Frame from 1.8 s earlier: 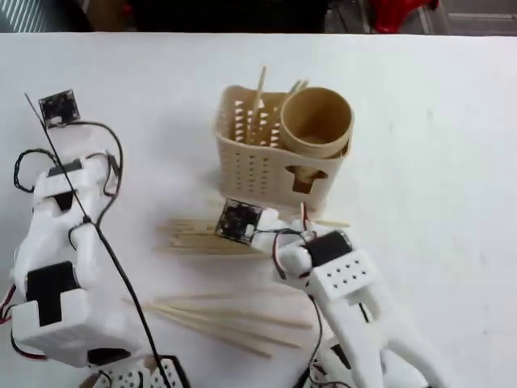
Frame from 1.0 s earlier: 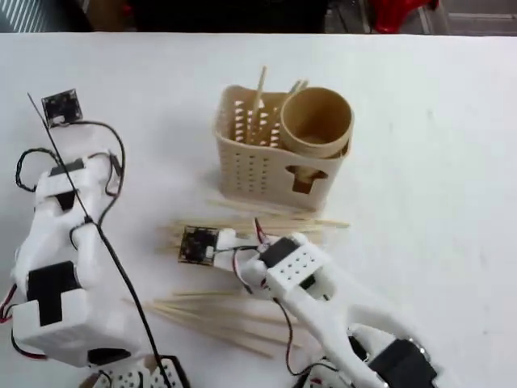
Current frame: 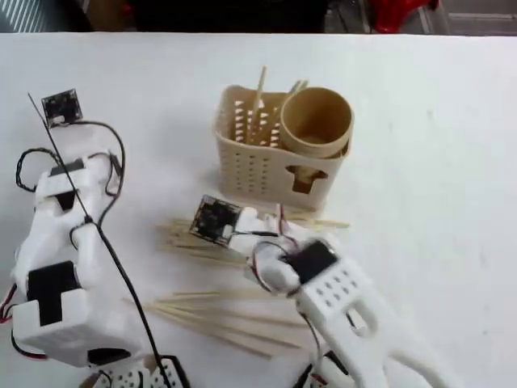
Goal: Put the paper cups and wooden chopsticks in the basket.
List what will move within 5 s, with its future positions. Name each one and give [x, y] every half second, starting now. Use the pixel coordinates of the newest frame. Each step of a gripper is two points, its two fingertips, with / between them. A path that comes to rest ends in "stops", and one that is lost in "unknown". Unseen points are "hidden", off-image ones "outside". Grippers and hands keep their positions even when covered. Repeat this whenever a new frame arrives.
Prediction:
wooden chopstick: [245, 247] [242, 139] [243, 75] [250, 48] [239, 116] [235, 145] stops
small bundle of wooden chopsticks: [246, 259] [246, 259] [246, 259] [246, 259] [246, 259] [246, 259] [245, 257] [241, 230] [236, 187] [230, 144] [240, 86]
right gripper: [252, 253]/[254, 247] [243, 147]/[252, 141] [231, 66]/[242, 60] [237, 31]/[249, 26] [253, 69]/[275, 66] [248, 178]/[266, 167] [244, 256]/[251, 236] [247, 246]/[253, 227] [249, 211]/[256, 197] [251, 177]/[259, 168] [239, 91]/[253, 85]

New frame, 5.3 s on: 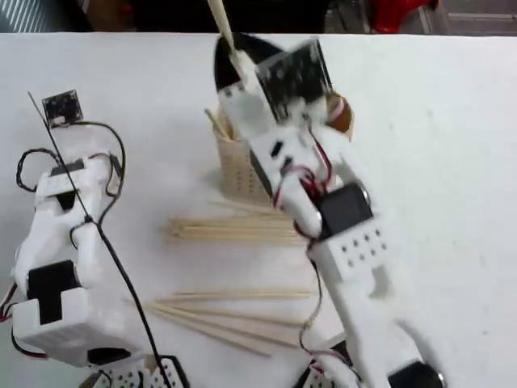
small bundle of wooden chopsticks: [238, 63] [236, 68] [244, 81] [243, 105] [242, 129] [242, 134] stops
wooden chopstick: [234, 297] [234, 297] [234, 297] [234, 297] [234, 297] [234, 297] [234, 297] [235, 296] [238, 294] [239, 239] [241, 183]
wooden chopstick: [251, 292] [251, 292] [251, 292] [251, 292] [251, 292] [251, 292] [251, 292] [252, 290] [253, 287] [254, 277] [255, 269]
right gripper: [221, 37]/[236, 33] [223, 46]/[235, 43] [238, 74]/[250, 70] [249, 130]/[266, 121] [261, 187]/[282, 172] [259, 233]/[275, 215] [253, 277]/[262, 255] [251, 297]/[256, 277] [253, 300]/[255, 286] [254, 251]/[258, 241] [253, 198]/[259, 192]

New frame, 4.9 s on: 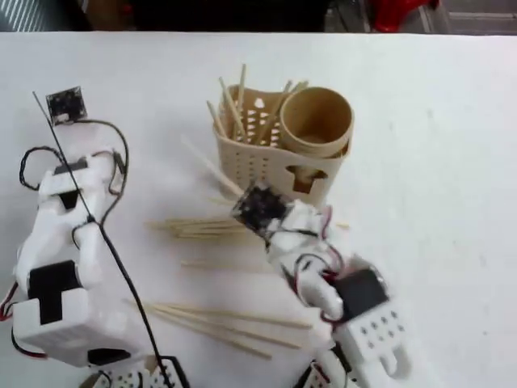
wooden chopstick: [241, 194] [242, 137] [243, 81] [241, 133] [241, 154] [241, 154] [241, 154] hidden hidden hidden hidden
wooden chopstick: [255, 269] [255, 269] [255, 269] [255, 269] [255, 266] [254, 262] [254, 257] [237, 201] [221, 144] [205, 88] [219, 102]
right gripper: [254, 212]/[261, 205] [245, 144]/[254, 139] [236, 77]/[246, 72] [251, 124]/[269, 115] [255, 171]/[272, 160] [251, 220]/[260, 205] [247, 268]/[249, 250] [230, 207]/[234, 193] [213, 147]/[220, 136] [196, 86]/[205, 78] [214, 136]/[225, 124]

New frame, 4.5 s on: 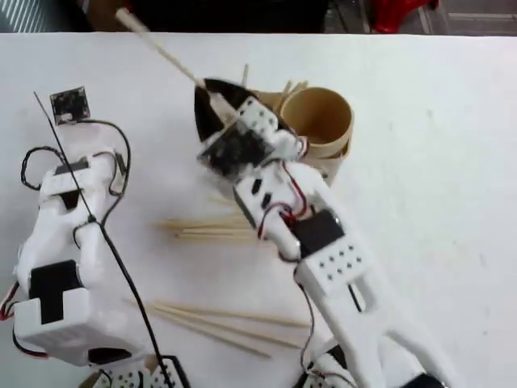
wooden chopstick: [205, 88] [219, 102] [233, 116] [246, 128] [252, 131] [257, 133] stops
wooden chopstick: [245, 241] [245, 241] [245, 241] [245, 241] [244, 243] [243, 245] [242, 246] [239, 258] [238, 261] [238, 256] [236, 253]
right gripper: [196, 86]/[205, 78] [214, 136]/[225, 124] [231, 186]/[244, 169] [244, 229]/[258, 208] [242, 242]/[253, 221] [240, 256]/[248, 235] [242, 245]/[251, 227] [242, 258]/[249, 239] [242, 264]/[248, 245] [242, 261]/[245, 250] [244, 258]/[247, 250]

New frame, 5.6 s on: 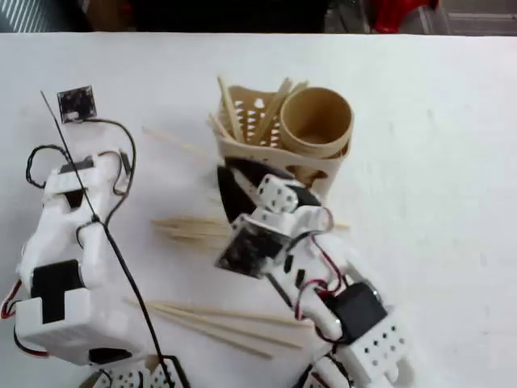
wooden chopstick: [218, 162] [200, 74] [244, 65] [256, 101] [262, 131] [251, 133] stops
small bundle of wooden chopsticks: [221, 323] [221, 323] [221, 323] [221, 323] [221, 323] [221, 323] [221, 323] [221, 323] [226, 310] [233, 254] [233, 254]
large bundle of wooden chopsticks: [242, 238] [242, 238] [242, 238] [242, 238] [242, 238] [242, 238] [242, 238] [242, 238] [242, 238] [254, 230] [254, 230]
left gripper: [99, 185]/[110, 183] [99, 185]/[110, 183] [99, 185]/[110, 183] [99, 185]/[110, 183] [107, 184]/[118, 183] [149, 193]/[156, 202] [193, 261]/[187, 282] [204, 291]/[195, 323] [199, 276]/[195, 312] [196, 225]/[200, 257] [206, 232]/[207, 264]
right gripper: [218, 166]/[225, 158] [187, 71]/[197, 63] [230, 46]/[241, 41] [229, 91]/[250, 80] [248, 147]/[273, 133] [333, 233]/[346, 226] [363, 248]/[375, 245] [369, 249]/[381, 246] [370, 249]/[382, 247] [370, 249]/[382, 247] [366, 251]/[378, 248]

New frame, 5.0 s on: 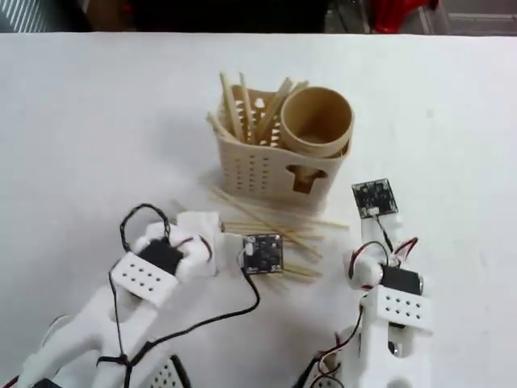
small bundle of wooden chopsticks: [233, 254] [233, 254] [233, 253] [234, 241] [236, 234] [245, 195] [255, 155] [262, 117] [260, 85] [265, 74] [263, 73]
left gripper: [206, 232]/[207, 264] [217, 223]/[217, 259] [229, 224]/[225, 260] [227, 232]/[225, 246] [225, 228]/[225, 238] [235, 190]/[238, 200] [245, 153]/[251, 162] [254, 114]/[263, 122] [258, 71]/[271, 79] [266, 55]/[279, 62] [259, 61]/[272, 65]

